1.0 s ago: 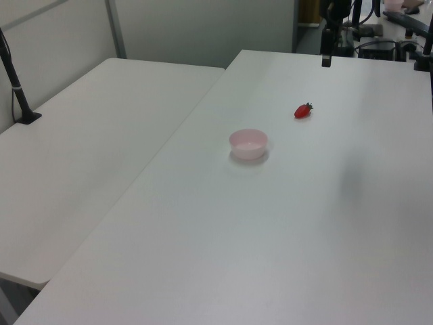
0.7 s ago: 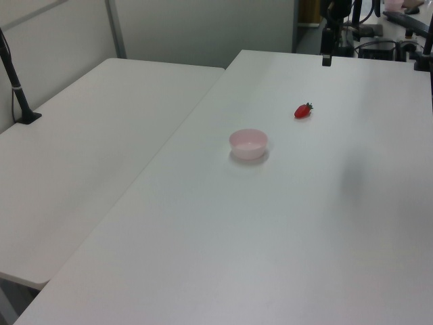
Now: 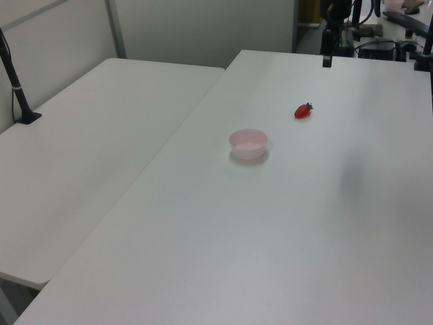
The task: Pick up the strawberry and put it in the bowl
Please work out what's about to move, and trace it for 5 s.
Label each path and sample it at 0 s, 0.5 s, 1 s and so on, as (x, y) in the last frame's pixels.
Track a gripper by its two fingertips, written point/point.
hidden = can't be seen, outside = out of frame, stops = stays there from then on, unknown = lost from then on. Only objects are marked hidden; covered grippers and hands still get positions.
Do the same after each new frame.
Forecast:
red strawberry: (303, 111) (303, 111) (303, 111) (303, 111) (303, 111) (303, 111) (295, 110) (280, 109) (264, 115) (249, 126) (244, 148)
gripper: (334, 51)/(327, 66) (330, 54)/(321, 68) (314, 63)/(310, 77) (303, 88)/(311, 101) (294, 104)/(305, 115) (300, 108)/(309, 117) (298, 108)/(303, 115) (279, 107)/(277, 115) (266, 113)/(260, 119) (255, 124)/(245, 130) (268, 110)/(254, 124)

